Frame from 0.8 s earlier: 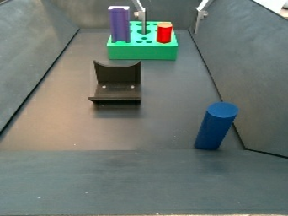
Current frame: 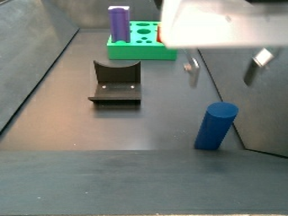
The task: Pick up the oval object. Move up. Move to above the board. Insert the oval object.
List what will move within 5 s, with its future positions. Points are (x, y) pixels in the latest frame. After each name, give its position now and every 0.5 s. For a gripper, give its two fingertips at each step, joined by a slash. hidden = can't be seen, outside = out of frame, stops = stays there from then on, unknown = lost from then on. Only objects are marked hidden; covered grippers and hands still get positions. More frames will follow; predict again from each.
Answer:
blue oval peg: (216, 126) (216, 126) (216, 126) (217, 126) (227, 126) (227, 126) (230, 120) (235, 110) (248, 88) (260, 62) (270, 37)
gripper: (194, 84)/(242, 83) (195, 112)/(242, 109) (207, 124)/(249, 119) (203, 130)/(242, 123) (217, 129)/(234, 126) (216, 131)/(234, 127) (219, 124)/(237, 121) (223, 114)/(243, 110) (235, 93)/(256, 89) (248, 68)/(272, 64) (267, 33)/outside

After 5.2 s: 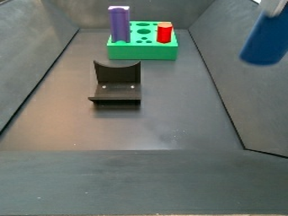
blue oval peg: (272, 26) (233, 7) (202, 1) hidden hidden hidden hidden (143, 1) (143, 2) (144, 5) (144, 9)
gripper: (278, 10)/outside outside outside outside outside outside outside outside outside outside (139, 6)/(148, 7)

